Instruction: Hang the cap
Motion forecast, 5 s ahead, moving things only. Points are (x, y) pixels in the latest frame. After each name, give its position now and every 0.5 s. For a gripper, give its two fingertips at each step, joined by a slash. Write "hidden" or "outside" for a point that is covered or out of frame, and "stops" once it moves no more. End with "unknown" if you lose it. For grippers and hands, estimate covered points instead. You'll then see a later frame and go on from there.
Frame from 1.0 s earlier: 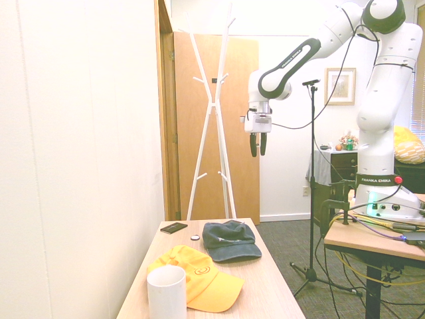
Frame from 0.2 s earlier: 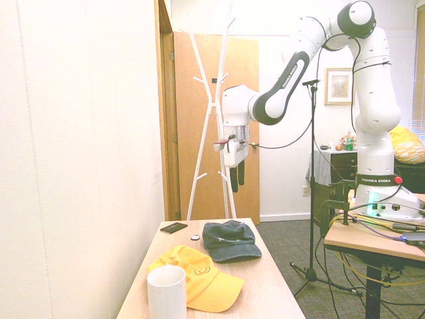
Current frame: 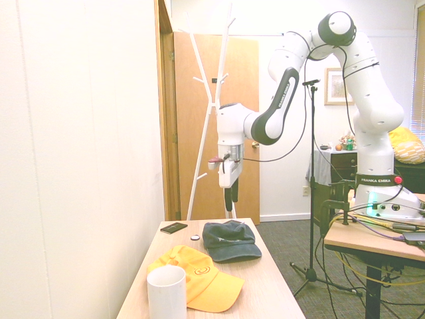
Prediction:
dark blue baseball cap: (230, 242) (230, 242) (230, 242) (230, 242) (230, 242) (227, 206) (223, 161) (222, 130) (221, 106) (221, 83) (224, 84)
robot gripper with black fingers: (229, 211)/(235, 202) (234, 237)/(235, 227) (233, 239)/(235, 229) (234, 237)/(236, 230) (235, 234)/(236, 232) (232, 194)/(233, 193) (227, 144)/(229, 144) (225, 112)/(227, 112) (224, 90)/(226, 90) (223, 69)/(225, 69) (226, 61)/(228, 60)

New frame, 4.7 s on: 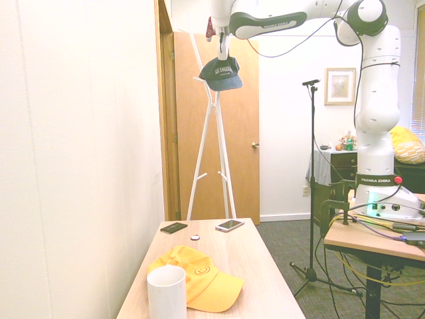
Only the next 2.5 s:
dark blue baseball cap: (221, 74) (225, 91) (228, 101) stops
robot gripper with black fingers: (223, 60)/(225, 60) (228, 62)/(230, 60) (230, 63)/(234, 60) (229, 66)/(233, 60) (221, 70)/(228, 70) (218, 73)/(225, 77)

